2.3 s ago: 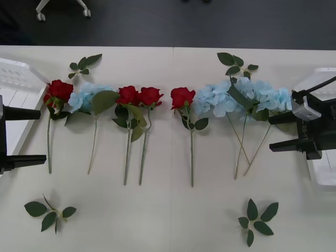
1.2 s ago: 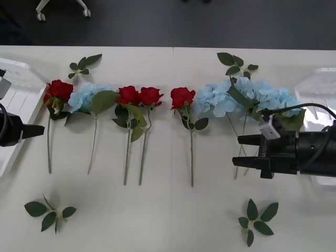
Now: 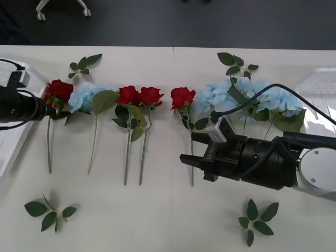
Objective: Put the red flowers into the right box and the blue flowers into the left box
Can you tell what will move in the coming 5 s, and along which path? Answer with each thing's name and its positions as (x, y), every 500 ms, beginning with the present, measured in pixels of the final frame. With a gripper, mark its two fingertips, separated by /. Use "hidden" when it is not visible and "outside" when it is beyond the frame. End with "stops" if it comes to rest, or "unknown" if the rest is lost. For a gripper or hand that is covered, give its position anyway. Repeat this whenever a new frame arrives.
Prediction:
red rose: (56, 118) (56, 118) (56, 118) (59, 117) (57, 100) (58, 88) (61, 83) (63, 88) (71, 85) (92, 75) (100, 71)
robot's left gripper: (53, 112)/(25, 113) (65, 115)/(38, 115) (73, 114)/(48, 113) (62, 114)/(60, 113) (55, 98)/(55, 98) (63, 88)/(62, 88) (62, 88)/(62, 88) (67, 104)/(68, 103) (77, 98)/(77, 98) (103, 87)/(104, 87) (107, 87)/(107, 87)
robot's right gripper: (181, 155)/(191, 137) (170, 157)/(181, 139) (174, 153)/(183, 135) (165, 152)/(175, 133) (142, 153)/(153, 133) (137, 172)/(148, 150) (135, 163)/(147, 142) (130, 160)/(150, 126) (120, 163)/(141, 128) (92, 165)/(117, 130) (89, 153)/(107, 129)

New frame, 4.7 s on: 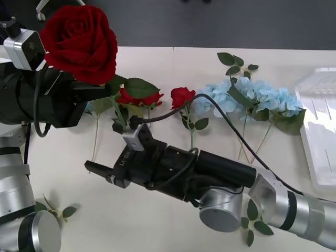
red rose: (100, 71) (100, 71) (97, 72) (122, 87) (216, 63) (294, 50) hidden hidden hidden hidden hidden
robot's left gripper: (107, 87)/(107, 87) (107, 87)/(107, 87) (107, 88)/(108, 86) (99, 106)/(114, 71) (103, 108)/(117, 72) (108, 119)/(104, 88) (90, 129)/(70, 110) (98, 131)/(71, 124) (102, 129)/(75, 127) (104, 127)/(78, 127) (114, 129)/(89, 129)
robot's right gripper: (87, 160)/(111, 126) (94, 145)/(103, 132) (107, 135)/(108, 134) (126, 141)/(127, 140) (188, 124)/(188, 123) (279, 110)/(280, 109) outside outside outside outside outside

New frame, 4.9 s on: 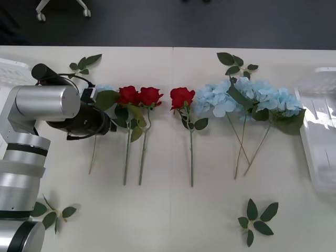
blue hydrangea: (94, 117) (94, 117) (98, 118) (88, 104) (22, 84) hidden hidden (3, 102) stops
blue hydrangea: (274, 120) (274, 120) (274, 120) (274, 120) (274, 120) (275, 120) (275, 122) (276, 117) (284, 106) (279, 103) (248, 95)
robot's left gripper: (114, 128)/(89, 129) (110, 132)/(92, 132) (103, 134)/(103, 134) (93, 121)/(93, 121) (27, 108)/(27, 108) outside outside outside outside (17, 94)/outside (41, 106)/(34, 101)
robot's right gripper: outside (330, 128)/outside (276, 127)/(297, 131) (263, 138)/(284, 143) (250, 144)/(270, 151) (251, 138)/(274, 145) (266, 142)/(271, 144) (266, 141)/(266, 141) (282, 123)/(283, 123) (285, 129)/(285, 129) (259, 127)/(259, 127)

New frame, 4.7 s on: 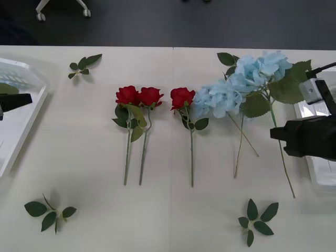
blue hydrangea: (272, 105) (231, 88) (191, 70) (156, 59) (126, 53) (95, 46) (83, 51) (81, 53) (79, 54) (83, 50) (60, 51)
robot's left gripper: (28, 98)/(10, 97) (44, 108)/(42, 100) (63, 123)/(66, 99) (78, 112)/(83, 87) (93, 119)/(98, 94) (103, 133)/(108, 106) (120, 141)/(126, 112) (126, 129)/(127, 125) (130, 129)/(130, 129) (130, 129)/(130, 129) (113, 125)/(113, 125)
robot's right gripper: (273, 132)/(274, 132) (250, 117)/(251, 117) (208, 102)/(208, 102) (138, 112)/(138, 112) (120, 103)/(120, 103) (108, 79)/(108, 79) (100, 90)/(100, 90) (100, 90)/(100, 90) (100, 90)/(101, 90) (89, 102)/(111, 80) (85, 106)/(114, 77)

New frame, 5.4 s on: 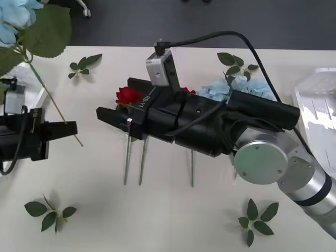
blue hydrangea: (29, 55) (4, 68) hidden hidden (3, 100) (3, 99) (3, 99) hidden hidden hidden (3, 99)
blue hydrangea: (245, 114) (245, 114) (245, 114) (245, 114) (245, 114) (245, 114) (245, 114) (245, 114) (247, 112) (255, 105) (265, 97)
robot's left gripper: (77, 127)/(77, 127) (12, 131)/(12, 131) outside outside outside outside (43, 105)/(16, 112) (93, 105)/(64, 111) (129, 111)/(100, 113) (143, 117)/(116, 120) (140, 123)/(114, 126)
robot's right gripper: (98, 107)/(126, 81) (172, 98)/(189, 78) (216, 116)/(236, 106) (224, 129)/(251, 126) (230, 138)/(256, 136) (227, 139)/(254, 141) (220, 134)/(246, 137) (226, 132)/(245, 134) (234, 135)/(235, 135) (239, 133)/(239, 133) (260, 119)/(260, 119)

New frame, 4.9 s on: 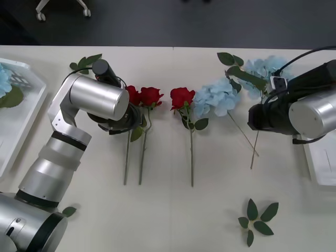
blue hydrangea: (261, 100) (279, 84) (286, 85) (285, 97) (280, 107) (276, 117) (273, 122) stops
red rose: (128, 126) (126, 126) (126, 120) (126, 102) (129, 90) (131, 78) (134, 70) (140, 67) (145, 64) (149, 62) (149, 62)
robot's left gripper: (140, 122)/(114, 125) (136, 128)/(125, 128) (132, 119)/(132, 119) (127, 107)/(127, 107) (136, 103)/(136, 103) (146, 89)/(146, 89) (142, 104)/(142, 103) (159, 98)/(159, 98) stops
robot's right gripper: (259, 121)/(259, 121) (273, 108)/(273, 108) (279, 112)/(279, 112) (280, 127)/(281, 127) (287, 134)/(287, 134) (279, 136)/(288, 136) (270, 135)/(294, 136) (249, 122)/(272, 120) (238, 121)/(259, 111) (198, 152)/(215, 134) (164, 141)/(182, 124)

